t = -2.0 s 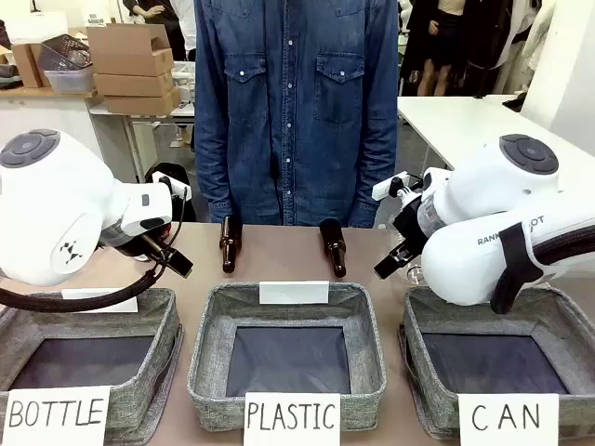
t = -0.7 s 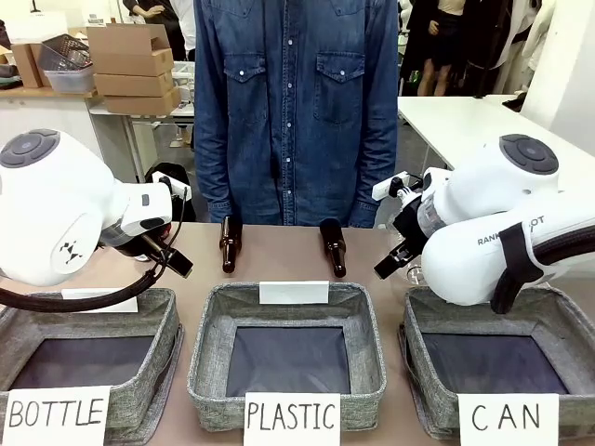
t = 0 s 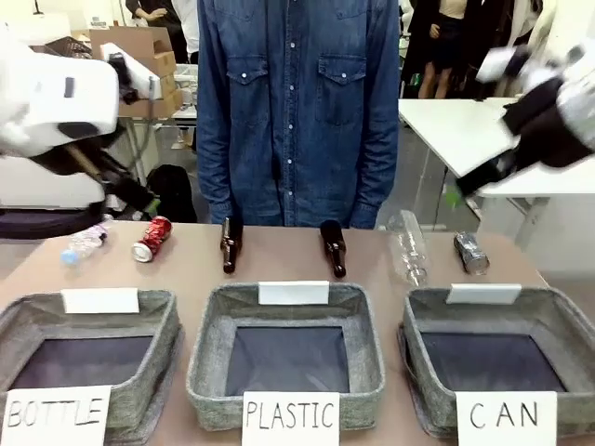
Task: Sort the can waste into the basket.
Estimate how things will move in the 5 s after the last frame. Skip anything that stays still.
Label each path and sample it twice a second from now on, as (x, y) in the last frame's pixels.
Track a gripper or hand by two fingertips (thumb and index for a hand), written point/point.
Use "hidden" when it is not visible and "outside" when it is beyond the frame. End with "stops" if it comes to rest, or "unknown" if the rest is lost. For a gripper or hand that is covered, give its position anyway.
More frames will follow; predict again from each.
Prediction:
large clear plastic bottle: (408, 246) (408, 246) (408, 246) (408, 246) (408, 246) (410, 246) (381, 193) (330, 104) (286, 83) (272, 330) (278, 337)
hand on the right: outside outside outside outside (353, 192)/(359, 203) (373, 221)/(391, 226) (366, 183)/(390, 181) (332, 88)/(351, 81) (297, 59)/(314, 56) (256, 298)/(279, 334) (283, 274)/(300, 302)
robot's left gripper: (152, 206)/(114, 171) (165, 223)/(135, 195) (42, 184)/(50, 203) outside/(17, 176) outside/(16, 182) stops
robot's right gripper: (484, 182)/(445, 197) (484, 170)/(450, 182) (566, 192)/(573, 157) outside outside outside outside outside (581, 229)/(557, 206) (516, 230)/(485, 224) (513, 233)/(482, 230)

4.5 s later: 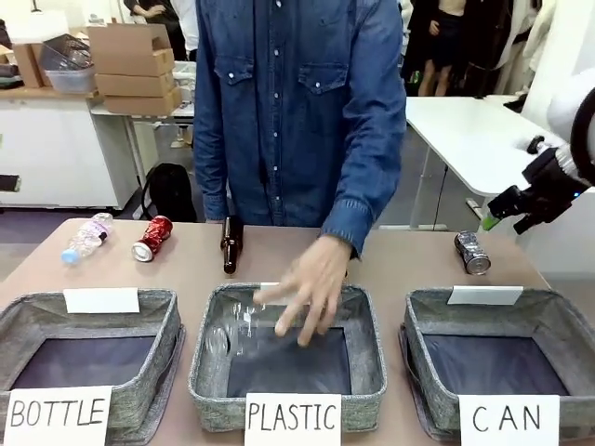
large clear plastic bottle: (272, 330) (278, 337) (283, 343) (288, 350) stops
small water bottle with blue cap: (87, 237) (87, 237) (87, 237) (87, 237) (87, 237) (87, 237) (87, 237) (87, 237) (101, 225) (245, 78) (259, 67)
black Pepsi can: (471, 252) (471, 252) (471, 252) (471, 252) (471, 252) (478, 254) (481, 254) (489, 239) (545, 229) (573, 283) (578, 305)
hand on the left: outside outside outside outside outside outside (235, 225)/(227, 236) (96, 217)/(58, 221) (122, 221)/(81, 223) (234, 64)/(255, 85) (244, 58)/(255, 70)
hand on the right: (256, 298)/(279, 334) (283, 274)/(300, 302) (310, 251)/(321, 270) (337, 227)/(342, 239) (338, 231)/(343, 242) outside outside outside outside outside outside
robot's right gripper: (516, 230)/(485, 224) (513, 233)/(482, 230) (484, 242)/(453, 246) (487, 245)/(455, 250) (482, 251)/(461, 253) (477, 253)/(466, 255) (478, 253)/(467, 255) (486, 235)/(473, 237) (529, 234)/(526, 240) (569, 297)/(589, 313) (568, 312)/(591, 329)

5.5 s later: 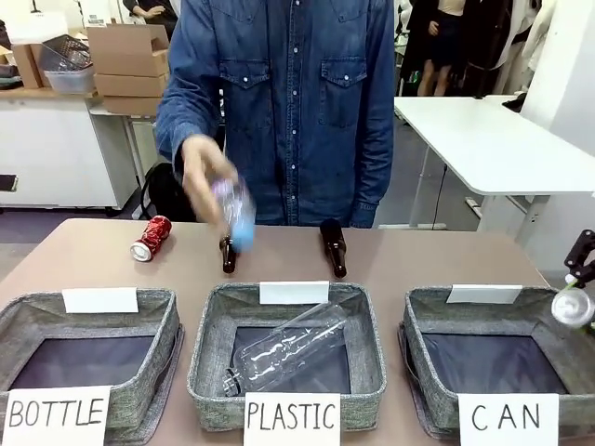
large clear plastic bottle: (288, 350) (294, 352) (299, 354) stops
small water bottle with blue cap: (233, 208) (238, 271) (242, 334) (243, 347) stops
black Pepsi can: (578, 308) (570, 334) (561, 361) (560, 366) stops
brown glass bottle: (334, 245) (334, 245) (334, 245) (334, 245) (334, 245) (334, 245) (334, 245) (321, 209) (299, 148) (278, 37) (283, 31)
hand on the left: (234, 178)/(223, 232) (245, 227)/(232, 266) (255, 276)/(241, 301) (252, 215)/(249, 227) (226, 223)/(221, 235) (217, 231)/(211, 243) outside outside outside outside (253, 114)/(262, 134)
hand on the right: outside outside outside outside (329, 233)/(335, 244) (326, 230)/(331, 241) (317, 212)/(321, 223) (309, 176)/(305, 189) (301, 129)/(286, 145) (294, 39)/(261, 46) (297, 37)/(265, 45)
robot's left gripper: outside/(16, 181) outside/(16, 181) outside/(16, 181) outside/(16, 181) outside/(16, 181) outside/(16, 181) outside/(16, 181) outside/(16, 181) outside/(16, 181) outside (104, 174)/(84, 186)
robot's right gripper: (559, 293)/outside (550, 279)/outside (547, 277)/outside (571, 206)/outside (537, 202)/(562, 169) (514, 205)/(531, 169) (522, 205)/(540, 169) stops

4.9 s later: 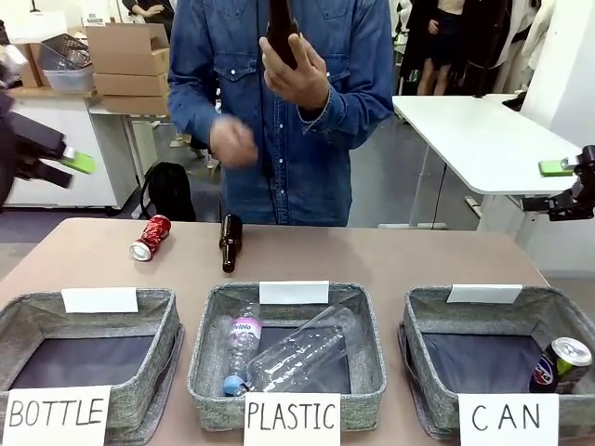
brown glass bottle: (283, 31) (286, 34) (210, 142) (134, 249) (58, 357) stops
brown glass bottle: (231, 242) (231, 242) (231, 242) (231, 242) (231, 242) (231, 242) (231, 242) (231, 242) (231, 242) (239, 219) (250, 135)
hand on the left: (248, 135)/(254, 157) (271, 31)/(294, 44) (222, 102)/(218, 116) (174, 173)/(143, 189) (125, 244)/(67, 261) (156, 239)/(116, 255) (187, 234)/(164, 248) (218, 230)/(213, 242) (230, 202)/(221, 214) (248, 192)/(232, 208) (251, 128)/(246, 136)
hand on the right: (294, 36)/(262, 39) (311, 39)/(278, 67) (320, 104)/(299, 126) (329, 169)/(321, 186) (337, 234)/(342, 245) (334, 234)/(338, 245) (330, 234)/(335, 245) (326, 233)/(331, 244) (334, 236)/(339, 247) stops
robot's left gripper: (92, 169)/(72, 181) (20, 119)/(15, 144) outside outside outside outside (70, 166)/(49, 176) (108, 201)/(76, 192) (119, 210)/(89, 201) (68, 190)/(44, 187) (4, 204)/outside

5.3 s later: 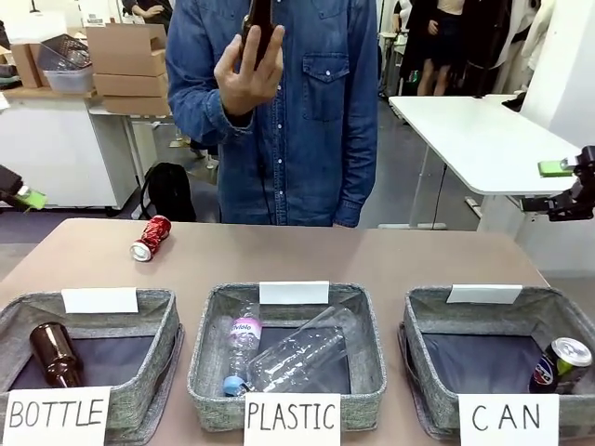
brown glass bottle: (258, 33) (203, 125) (106, 330) (113, 350) stops
hand on the left: (238, 36)/(256, 27) (192, 119)/(198, 130) (128, 304)/(106, 338) (136, 321)/(124, 342) (162, 236)/(142, 245) (219, 203)/(218, 217) (218, 232)/(212, 244) (221, 233)/(215, 245) (229, 235)/(223, 246) outside outside
robot's left gripper: (42, 206)/(29, 208) outside outside (7, 210)/(3, 219) outside (43, 210)/(33, 217) (136, 210)/(111, 211) (162, 226)/(135, 226) (174, 233)/(148, 234) (166, 236)/(158, 236) (160, 237)/(154, 236)

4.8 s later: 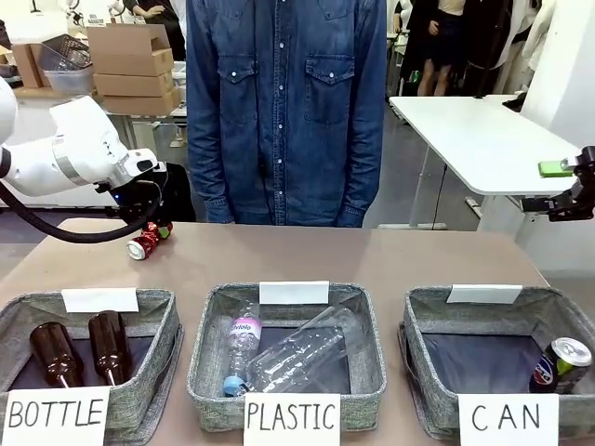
crushed red can: (149, 238) (144, 236) (103, 206) (72, 200) (79, 190) (180, 176) (339, 176) (461, 227) (505, 287) (509, 310) (503, 310)
robot's left gripper: (161, 237)/(158, 237) (159, 236)/(147, 235) (130, 208)/(114, 211) (104, 186)/(87, 199) (109, 181)/(91, 193) (147, 167)/(130, 182) (369, 160)/(347, 181) (470, 219)/(446, 232) (508, 261)/(482, 270) (543, 308)/(510, 307) (545, 301)/(499, 294)
robot's right gripper: (522, 205)/(539, 169) (522, 205)/(539, 169) (522, 205)/(539, 169) (522, 205)/(539, 169) (522, 205)/(539, 169) (532, 203)/(549, 167) outside outside outside stops

